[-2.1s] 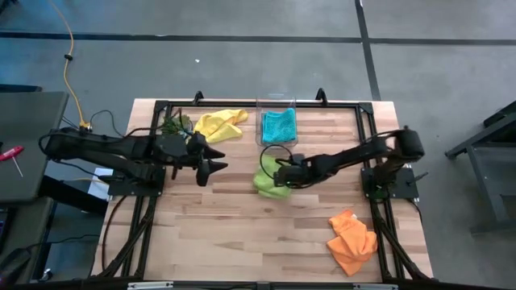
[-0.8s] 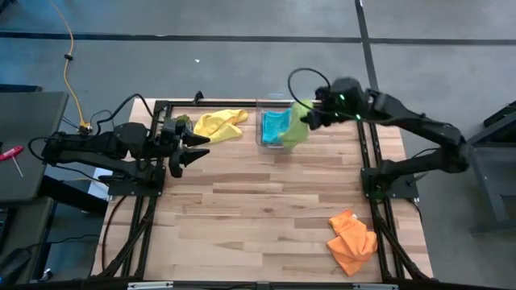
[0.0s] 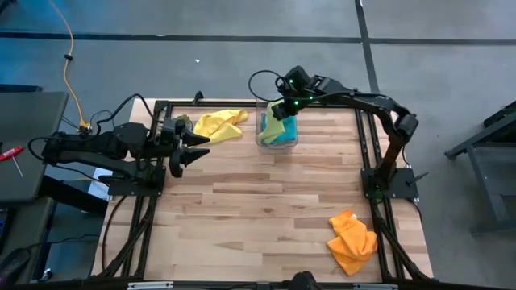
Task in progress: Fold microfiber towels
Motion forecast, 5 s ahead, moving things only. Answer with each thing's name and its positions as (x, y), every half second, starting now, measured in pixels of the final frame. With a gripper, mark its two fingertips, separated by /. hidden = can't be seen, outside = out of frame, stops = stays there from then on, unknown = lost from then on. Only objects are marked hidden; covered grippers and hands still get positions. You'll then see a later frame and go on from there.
robot's right gripper: (274, 117)/(274, 117) (281, 115)/(281, 115) (291, 120)/(291, 120) (290, 118)/(292, 118) (299, 109)/(308, 106) (300, 122)/(306, 120) (288, 110)/(288, 109) (289, 120)/(289, 120) (279, 128)/(279, 128) (272, 136)/(272, 136) (277, 127)/(277, 127)

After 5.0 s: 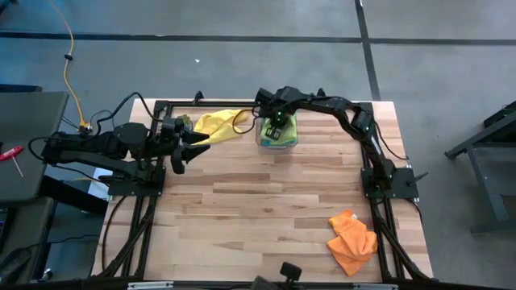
robot's left gripper: (210, 137)/(211, 145) (211, 138)/(212, 147) (218, 142)/(219, 150) (218, 142)/(220, 150) (219, 144)/(220, 153) (206, 138)/(206, 148) (209, 141)/(207, 150) (212, 145)/(209, 154) (219, 166)/(219, 167) stops
robot's right gripper: (277, 127)/(277, 127) (286, 114)/(286, 114) (285, 119)/(285, 119) (284, 125)/(284, 125) (273, 107)/(273, 107) (264, 127)/(264, 127) (278, 153)/(278, 153) (284, 155)/(285, 151) (334, 194)/(340, 184) (346, 212)/(352, 204) (344, 214)/(351, 208)

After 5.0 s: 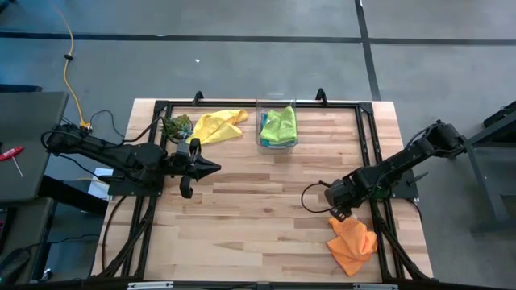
orange microfiber towel: (352, 242) (352, 242) (352, 242) (350, 240) (340, 227) (307, 184) (277, 177) (274, 196) (284, 200) stops
robot's left gripper: (221, 168)/(221, 168) (221, 168)/(221, 168) (221, 168)/(221, 168) (221, 168)/(221, 168) (220, 160)/(220, 160) (213, 145)/(212, 146) (226, 153)/(226, 159) (238, 166)/(237, 178) (265, 195)/(264, 206) (281, 185)/(277, 196) (282, 180)/(276, 189)
robot's right gripper: (344, 214)/(351, 208) (345, 212)/(348, 210) (346, 213)/(349, 209) (348, 212)/(349, 210) (338, 202)/(338, 202) (305, 162)/(305, 162) (277, 178)/(277, 178) (290, 224)/(290, 224) (299, 241)/(299, 241) stops

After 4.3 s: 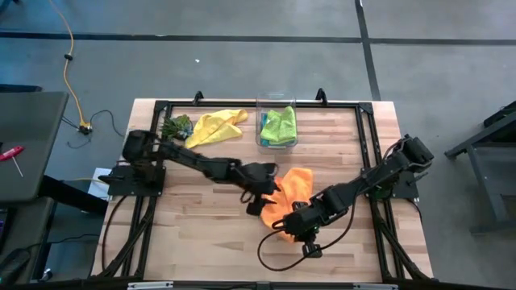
orange microfiber towel: (285, 201) (285, 201) (285, 201) (285, 201) (285, 201) (283, 195) (273, 179) (256, 170) (253, 180) (252, 188) (252, 190)
robot's left gripper: (279, 191)/(276, 202) (282, 180)/(276, 190) (285, 181)/(280, 190) (284, 183)/(281, 189) (282, 185)/(279, 189) (274, 184)/(274, 184) (250, 147)/(250, 147) (224, 141)/(224, 141) (233, 194)/(233, 194) (233, 220)/(233, 220) (230, 222)/(230, 222)
robot's right gripper: (296, 241)/(296, 241) (296, 242)/(296, 242) (295, 241)/(295, 241) (294, 240)/(294, 240) (293, 240)/(293, 240) (293, 237)/(293, 237) (301, 192)/(301, 192) (298, 187)/(298, 187) (290, 206)/(290, 206) (292, 217)/(292, 217) (298, 215)/(300, 207)

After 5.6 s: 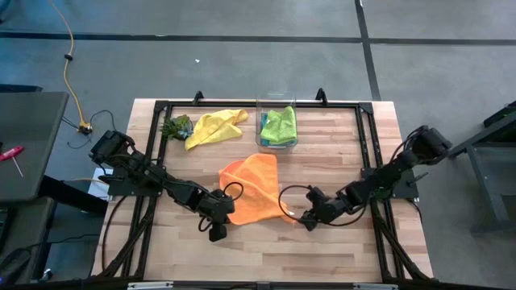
orange microfiber towel: (252, 190) (252, 190) (252, 190) (252, 190) (251, 188) (253, 180) (245, 173) (233, 165) (222, 158) (219, 160) (219, 164)
robot's left gripper: (229, 223)/(229, 223) (231, 224)/(231, 224) (231, 224)/(231, 224) (231, 224)/(231, 224) (220, 220)/(220, 220) (214, 184)/(214, 184) (213, 146)/(213, 146) (204, 110)/(204, 110) (198, 123)/(198, 123) (202, 135)/(202, 135) (211, 144)/(211, 144)
robot's right gripper: (298, 221)/(305, 216) (288, 228)/(293, 219) (286, 226)/(289, 218) (289, 222)/(289, 221) (295, 218)/(295, 218) (303, 185)/(303, 185) (301, 145)/(301, 145) (308, 130)/(308, 130) (314, 139)/(314, 139) (295, 163)/(295, 163) (265, 189)/(268, 180)

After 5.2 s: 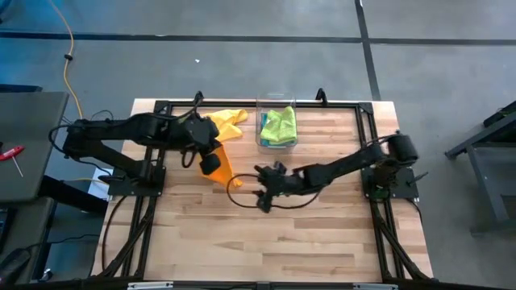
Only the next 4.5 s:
orange microfiber towel: (218, 166) (218, 165) (218, 165) (218, 164) (218, 164) (218, 165) (220, 165) (227, 164) (243, 164) (258, 165)
robot's left gripper: (220, 144)/(220, 144) (228, 151)/(228, 151) (223, 146)/(223, 146) (223, 143)/(223, 143) (223, 143)/(223, 143) (222, 142)/(222, 142) (222, 142)/(222, 142) (221, 137)/(221, 137) (228, 137)/(228, 137) (236, 131)/(236, 131)
robot's right gripper: (253, 192)/(258, 182) (235, 200)/(241, 190) (225, 195)/(231, 186) (226, 194)/(231, 187) (227, 194)/(230, 190) (228, 194)/(229, 192) (230, 195)/(230, 195) (239, 189)/(239, 189) (266, 181)/(266, 181) (288, 171)/(288, 171)

